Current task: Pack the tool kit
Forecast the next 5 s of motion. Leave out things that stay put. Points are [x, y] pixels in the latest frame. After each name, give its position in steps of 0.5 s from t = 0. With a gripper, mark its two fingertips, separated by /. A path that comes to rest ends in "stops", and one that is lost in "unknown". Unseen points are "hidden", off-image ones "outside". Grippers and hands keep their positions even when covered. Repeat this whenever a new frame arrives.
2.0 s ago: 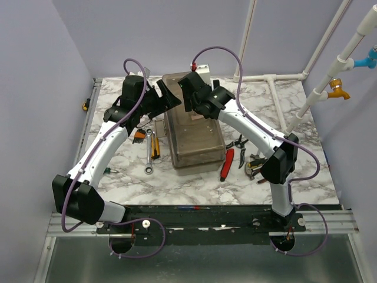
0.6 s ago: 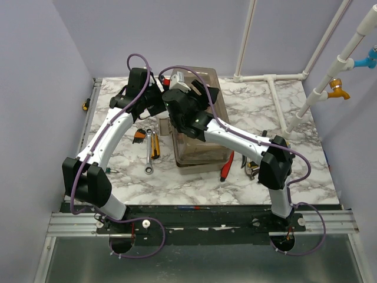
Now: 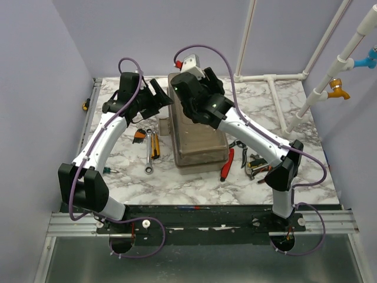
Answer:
beige toolbox with translucent lid: [197, 124] [197, 124] [198, 124] [200, 123] [207, 120] [211, 118] [211, 118] [211, 118] [211, 118] [211, 118] [200, 122]
red utility knife: [227, 165] [227, 165] [227, 165] [228, 165] [233, 165] stops
yellow and black screwdriver: [264, 160] [264, 160] [264, 160] [265, 160] [270, 162] stops
orange-handled pliers: [269, 174] [269, 174] [269, 174] [271, 174] [275, 175] stops
claw hammer: [266, 166] [266, 166] [267, 166] [270, 166] [275, 167] stops
black wire stripper pliers: [238, 150] [238, 150] [238, 150] [240, 150] [246, 151] stops
robot's left gripper: [159, 110]/[172, 101] [161, 113]/[173, 106] [174, 104]/[187, 98] [182, 101]/[193, 93] [181, 103]/[192, 94] [179, 108]/[190, 99] [174, 108]/[186, 99] [201, 96]/[213, 92] [217, 104]/[229, 100] [217, 103]/[229, 99] [203, 101]/[216, 97]
robot's right gripper: [208, 87]/[221, 81] [201, 102]/[216, 97] [203, 105]/[218, 100] [206, 103]/[220, 99] [218, 96]/[228, 92] [221, 95]/[224, 94] [226, 90]/[236, 90] [231, 95]/[247, 103] [235, 95]/[248, 105] [229, 102]/[239, 111] [215, 108]/[223, 114]

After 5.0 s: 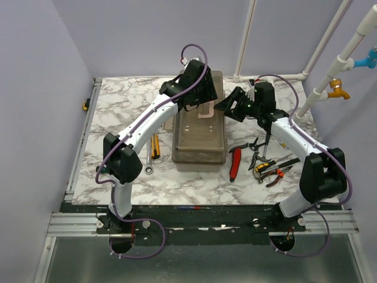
robot's left gripper: [203, 101]/[216, 97] [202, 104]/[214, 101] [208, 111]/[221, 109] [215, 108]/[223, 104] [217, 107]/[224, 103] [213, 107]/[221, 103] [162, 100]/[177, 94] [154, 140]/[167, 133] [161, 148]/[172, 143] [174, 144]/[174, 144] [166, 144]/[166, 144]
robot's right gripper: [215, 108]/[223, 114] [219, 114]/[228, 120] [237, 110]/[247, 118] [228, 110]/[235, 116] [218, 104]/[222, 109] [213, 107]/[214, 108] [209, 103]/[209, 104] [212, 97]/[213, 98] [211, 97]/[212, 98] [214, 96]/[215, 97] [244, 98]/[244, 99]

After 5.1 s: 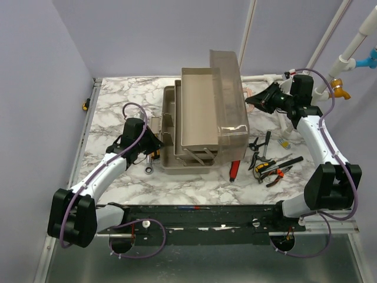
beige toolbox with translucent lid: [204, 118] [201, 113] [199, 110] [200, 110] [200, 107] stops
red utility knife: [235, 165] [235, 165] [235, 165] [235, 165] [233, 165] [233, 165] [233, 165] [232, 164] [230, 164] stops
robot's left gripper: [162, 144]/[162, 144] [151, 139]/[152, 139] [148, 136]/[148, 136] [151, 134]/[151, 134] [152, 131]/[152, 131] [153, 128]/[153, 128] [144, 127]/[154, 116] [142, 139]/[154, 129] [136, 147]/[152, 142] [134, 149]/[151, 145] [130, 150]/[148, 146]
robot's right gripper: [248, 100]/[248, 101] [241, 102]/[244, 106] [245, 80]/[257, 90] [242, 90]/[257, 100] [258, 111]/[275, 121] [233, 148]/[251, 159] [233, 164]/[248, 174] [230, 163]/[239, 168] [233, 161]/[237, 162] [225, 157]/[242, 164] [233, 163]/[235, 164]

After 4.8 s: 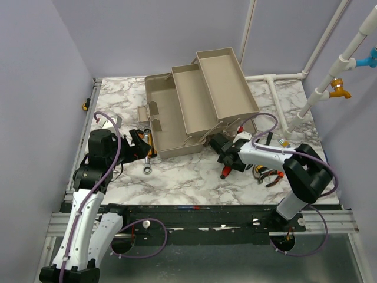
beige toolbox with translucent lid: [200, 106] [200, 106] [200, 106] [200, 106] [200, 106] [201, 105] [203, 104] [208, 101] stops
red utility knife: [229, 164] [224, 163] [202, 128] [193, 110] [193, 116] [194, 115] [198, 114] [205, 112] [205, 112] [205, 111] [207, 109]
yellow box cutter: [152, 144] [152, 144] [152, 144] [152, 144] [152, 144] [152, 144] [154, 144] [152, 144] [149, 144] [166, 116] [196, 99]
robot's left gripper: [132, 150]/[149, 146] [131, 150]/[149, 146] [137, 151]/[154, 149] [136, 155]/[153, 150] [132, 159]/[146, 149] [143, 155]/[154, 149] [150, 150]/[160, 147] [149, 155]/[157, 155] [150, 153]/[152, 153] [173, 131]/[175, 130] [204, 98]/[207, 96]
robot's right gripper: [227, 160]/[240, 166] [223, 161]/[227, 162] [199, 128]/[205, 127] [188, 112]/[197, 110] [190, 104]/[206, 100] [195, 103]/[212, 99] [197, 104]/[214, 100] [199, 103]/[216, 99] [198, 108]/[215, 104] [203, 108]/[221, 105] [229, 104]/[246, 106]

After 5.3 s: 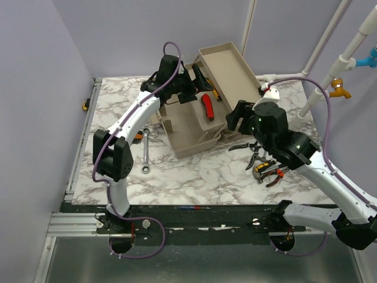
red utility knife: [207, 108] [207, 108] [204, 108] [201, 109] stops
robot's left gripper: [196, 97]/[211, 88] [154, 126]/[170, 119] [162, 137]/[169, 134] [154, 130]/[157, 129] [150, 139]/[164, 130] [143, 146]/[158, 139] [141, 160]/[156, 155] stops
robot's right gripper: [228, 115]/[245, 117] [228, 144]/[244, 145] [238, 159]/[252, 164] [257, 158]/[270, 169] [264, 157]/[274, 168] [264, 161]/[273, 171] [265, 165]/[273, 174] [261, 161]/[272, 174] [261, 157]/[273, 173] [262, 160]/[274, 176] [258, 161]/[269, 174]

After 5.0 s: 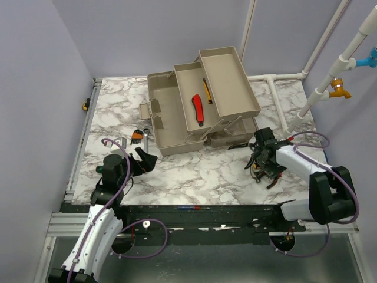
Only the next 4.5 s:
yellow and black screwdriver: [269, 161] [270, 157] [270, 155] [271, 147] [270, 135] [271, 110] [243, 94] [232, 87] [225, 90] [218, 93]
orange-handled pliers: [275, 176] [274, 169] [275, 167] [276, 158] [274, 143] [276, 121] [250, 103] [238, 93] [234, 94] [231, 96]
robot's right gripper: [258, 160]/[269, 174] [263, 161]/[269, 169] [264, 160]/[270, 168] [268, 149]/[274, 157] [265, 143]/[273, 150] [268, 122]/[277, 127] [245, 107]/[254, 109] [232, 97]/[240, 99] [220, 96]/[231, 99] [236, 86]/[253, 89]

